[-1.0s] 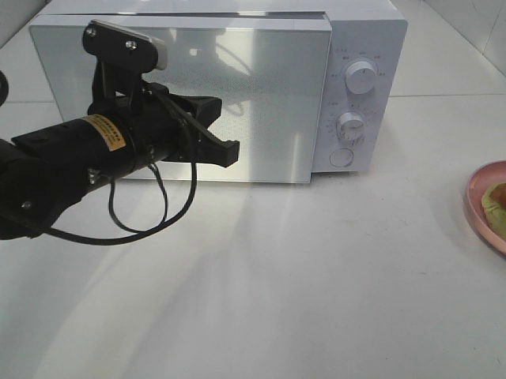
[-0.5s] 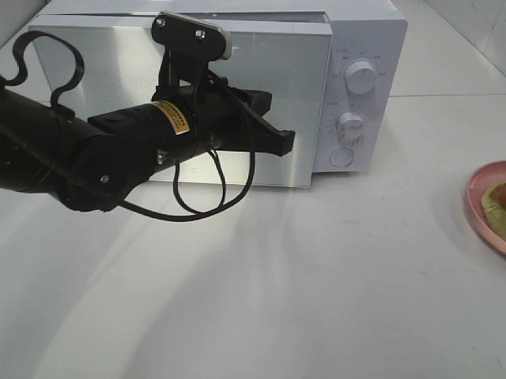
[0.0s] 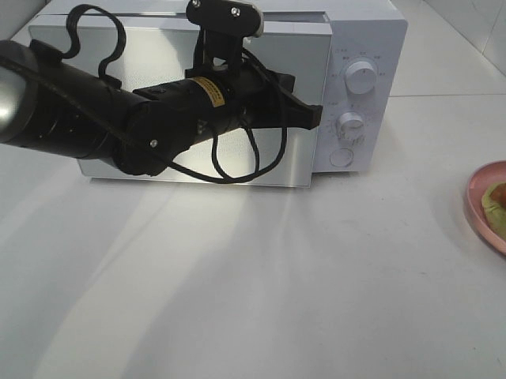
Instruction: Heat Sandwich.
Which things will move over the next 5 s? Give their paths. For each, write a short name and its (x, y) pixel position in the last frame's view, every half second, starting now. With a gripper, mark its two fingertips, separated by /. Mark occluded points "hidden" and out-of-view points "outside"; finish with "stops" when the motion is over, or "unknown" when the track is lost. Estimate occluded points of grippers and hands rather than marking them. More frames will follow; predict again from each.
black robot gripper: (319, 115)/(293, 82) (331, 111)/(303, 80) (337, 114)/(309, 84) (338, 113)/(310, 84) (334, 117)/(307, 89) (333, 118)/(306, 90) (326, 115)/(299, 88) (308, 118)/(282, 88) (283, 160)/(267, 130) (252, 206)/(249, 163) (229, 232)/(229, 182)

